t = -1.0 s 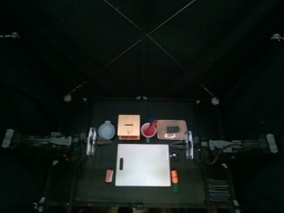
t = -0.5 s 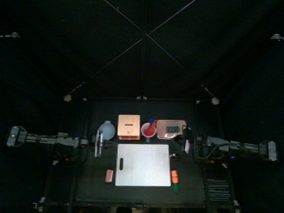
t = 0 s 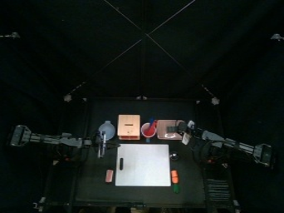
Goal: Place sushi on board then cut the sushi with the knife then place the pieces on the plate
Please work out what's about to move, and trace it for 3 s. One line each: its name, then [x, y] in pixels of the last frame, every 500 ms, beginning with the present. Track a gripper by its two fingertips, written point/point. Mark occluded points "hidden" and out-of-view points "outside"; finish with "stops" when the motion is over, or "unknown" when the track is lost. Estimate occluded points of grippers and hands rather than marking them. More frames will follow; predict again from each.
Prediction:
dark green sushi roll: [173, 129] [173, 129] [173, 129] [173, 129] [172, 130] [171, 131] [167, 142]
robot's right gripper: [177, 133]/[179, 129] [176, 134]/[179, 125] [176, 134]/[177, 125] [175, 135]/[176, 126] [175, 135]/[176, 128] [171, 135]/[175, 129] [166, 147]/[170, 142]

